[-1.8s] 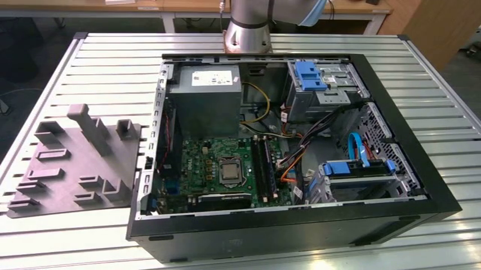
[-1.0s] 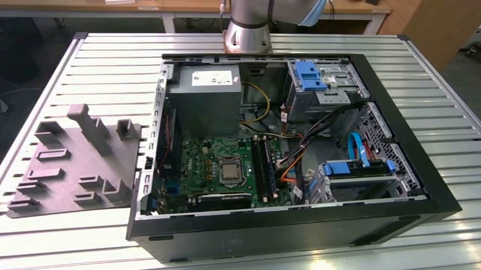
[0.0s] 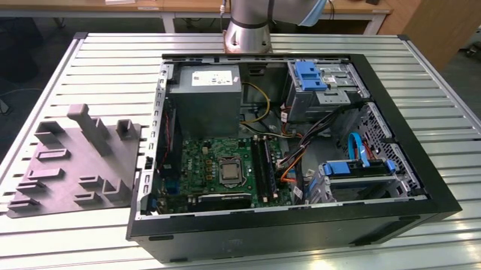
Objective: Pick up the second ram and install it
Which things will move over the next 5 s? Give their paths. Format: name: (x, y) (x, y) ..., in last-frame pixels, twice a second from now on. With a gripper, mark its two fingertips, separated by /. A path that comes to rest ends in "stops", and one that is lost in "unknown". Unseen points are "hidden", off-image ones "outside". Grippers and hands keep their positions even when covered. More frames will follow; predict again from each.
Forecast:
blue RAM stick: hidden hidden hidden (272, 0) (272, 1) (272, 2) (271, 10) (270, 17) (268, 24) (266, 32) (266, 38)
gripper: outside outside outside outside outside (267, 1)/(268, 2) (266, 10)/(266, 10) (265, 18)/(265, 18) (264, 25)/(264, 26) (263, 32)/(263, 33) (262, 39)/(262, 40)

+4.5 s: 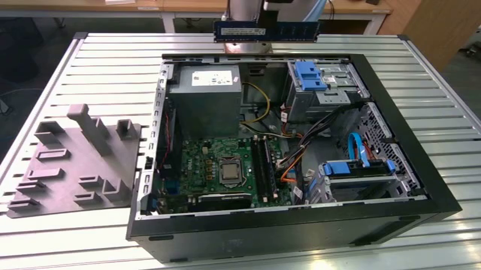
blue RAM stick: (266, 32) (266, 38) (265, 44) (265, 51) (264, 57) (262, 62) (262, 68) (261, 72) (261, 76) (259, 81) (258, 86)
gripper: (263, 32)/(263, 33) (262, 39)/(262, 40) (261, 46)/(261, 46) (260, 52)/(261, 53) (260, 58)/(260, 59) (259, 64)/(259, 64) (259, 69)/(259, 70) (258, 74)/(258, 75) (258, 78)/(258, 79) (257, 82)/(257, 83) (255, 87)/(255, 87)

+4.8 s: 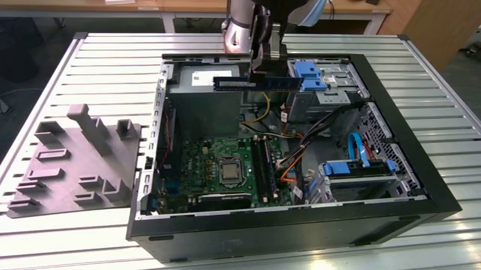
blue RAM stick: (258, 84) (257, 89) (257, 94) (256, 99) (255, 104) (255, 108) (255, 114) (255, 118) (255, 120) (255, 122) (254, 124)
gripper: (255, 85)/(255, 86) (254, 90)/(254, 90) (254, 95)/(254, 96) (254, 101)/(254, 101) (254, 106)/(254, 106) (254, 111)/(254, 111) (254, 116)/(254, 117) (254, 122)/(254, 123) (254, 124)/(254, 125) stops

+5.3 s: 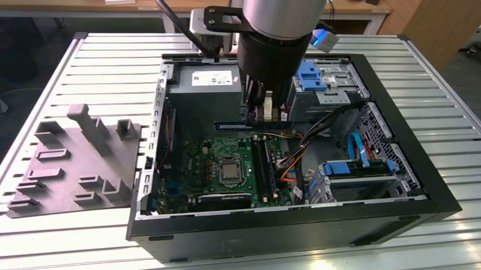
blue RAM stick: (254, 126) (253, 128) (253, 130) (253, 131) (253, 132) (252, 133) (251, 135) (251, 136) stops
gripper: (253, 128)/(253, 129) (252, 130)/(252, 131) (252, 132)/(252, 133) (252, 133)/(252, 134) (252, 135)/(252, 135) (250, 136)/(250, 136) (250, 138)/(250, 138) (249, 139)/(250, 140) stops

